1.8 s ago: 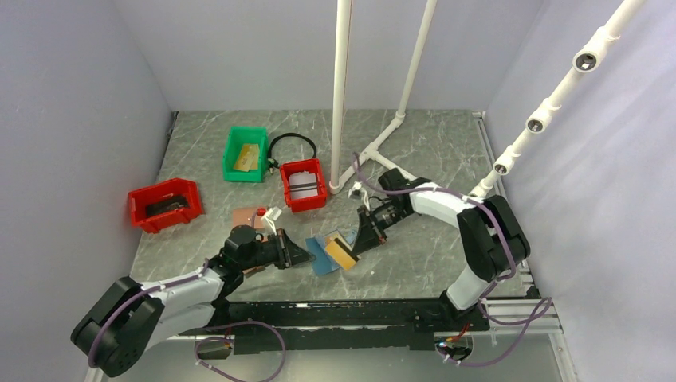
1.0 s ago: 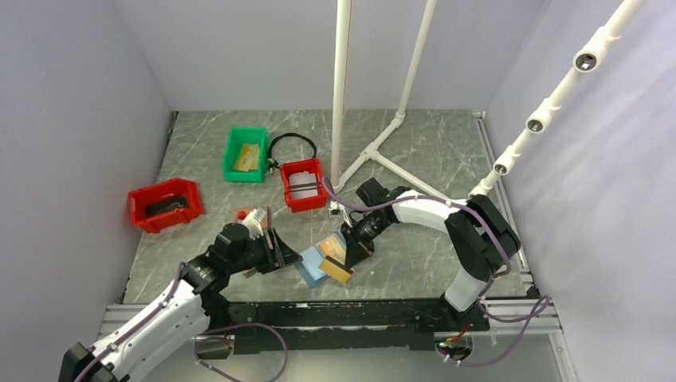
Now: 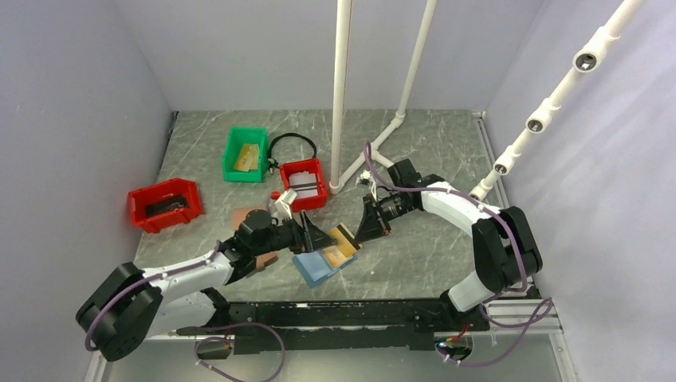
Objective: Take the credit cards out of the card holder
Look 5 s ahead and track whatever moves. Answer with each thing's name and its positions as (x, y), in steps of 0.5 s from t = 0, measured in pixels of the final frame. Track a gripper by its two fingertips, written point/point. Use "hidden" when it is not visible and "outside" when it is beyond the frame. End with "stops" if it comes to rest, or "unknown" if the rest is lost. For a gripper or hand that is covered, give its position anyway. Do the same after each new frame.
gold card with black stripe: (344, 240) hidden hidden hidden (234, 160) (249, 155) stops
robot's left gripper: (325, 242)/(336, 240) (342, 236)/(342, 236) (296, 205)/(296, 205) (251, 182)/(251, 182) (231, 151)/(231, 151) (236, 147)/(245, 146) (213, 150)/(240, 144) (239, 201)/(259, 192) (255, 226)/(270, 220) (279, 234)/(293, 228) (320, 250)/(335, 247)
robot's right gripper: (353, 242)/(353, 242) (356, 240)/(356, 238) (368, 232)/(371, 212) (378, 226)/(383, 206) (379, 226)/(384, 206) (379, 227)/(384, 207) (384, 225)/(389, 203) (387, 227)/(392, 202) (380, 231)/(383, 206) (376, 231)/(379, 209) (361, 237)/(365, 221)

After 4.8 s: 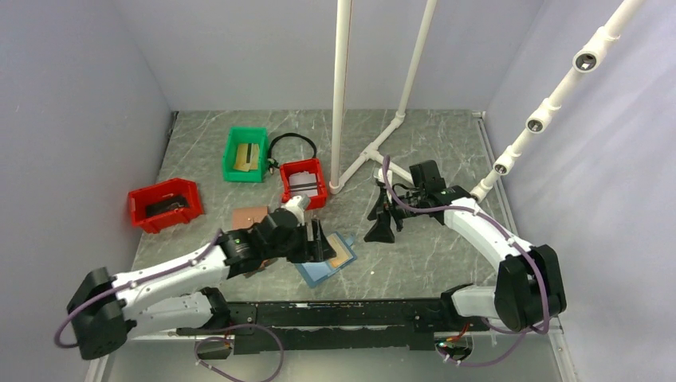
robot's right gripper: (365, 238)/(368, 218) (350, 240)/(356, 231) (342, 241)/(346, 238) (337, 244)/(343, 241) (341, 246)/(345, 245) (341, 250)/(343, 249) (343, 245)/(347, 243) (340, 242)/(343, 240) (340, 245)/(343, 243) stops

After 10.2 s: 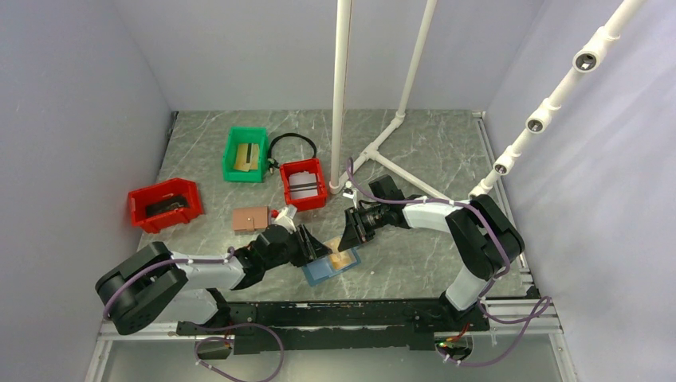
robot's left gripper: (325, 253)/(331, 250) (324, 253)/(331, 250) (326, 252)/(332, 249) (325, 256)/(332, 253) (328, 256)/(333, 253) (329, 256)/(329, 256) (325, 256)/(325, 256) (323, 257)/(323, 257) (318, 258)/(318, 258) (320, 259)/(320, 259) (325, 257)/(325, 257)

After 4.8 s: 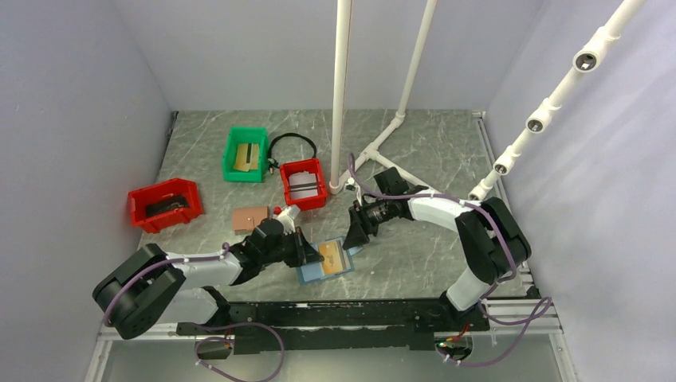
blue card holder: (324, 262) (329, 261) (333, 260) stops
plain gold card: (331, 257) (336, 258) (340, 259) (343, 258) (345, 255) (342, 251) (342, 251) (341, 251) (340, 251) (327, 254) (317, 255)
robot's left gripper: (323, 258)/(323, 258) (330, 257)/(330, 257) (333, 257)/(333, 257) (336, 259)/(336, 259) (337, 253)/(337, 253) (334, 249)/(334, 249) (333, 249)/(334, 249) (332, 250)/(337, 246) (332, 251)/(332, 251) (319, 256)/(319, 256) (307, 256)/(307, 256)

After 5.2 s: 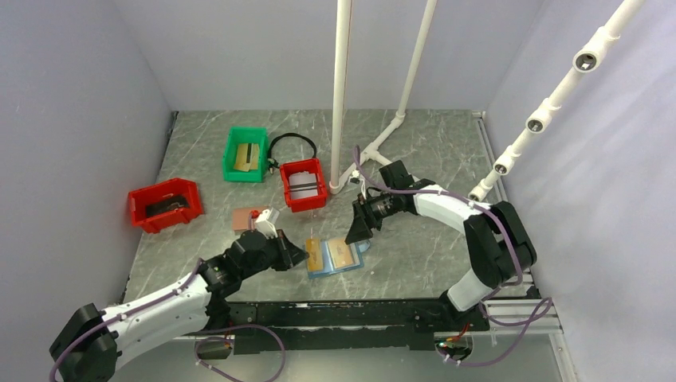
plain gold card: (314, 254) (329, 250) (342, 249) (347, 248) (339, 239) (331, 230) (297, 205) (242, 165) (238, 152) (243, 158) (246, 160)
robot's left gripper: (308, 254)/(308, 254) (321, 249)/(321, 249) (335, 247)/(335, 247) (338, 245)/(341, 246) (336, 244)/(345, 252) (347, 253)/(347, 253) (299, 212)/(299, 212) (246, 175)/(246, 175) (235, 156)/(235, 156) (246, 161)/(246, 161) (235, 151)/(242, 149)
robot's right gripper: (345, 242)/(349, 235) (349, 244)/(351, 231) (350, 247)/(350, 234) (349, 241)/(349, 241) (350, 242)/(350, 242) (353, 246)/(350, 237) (364, 228)/(365, 210) stops

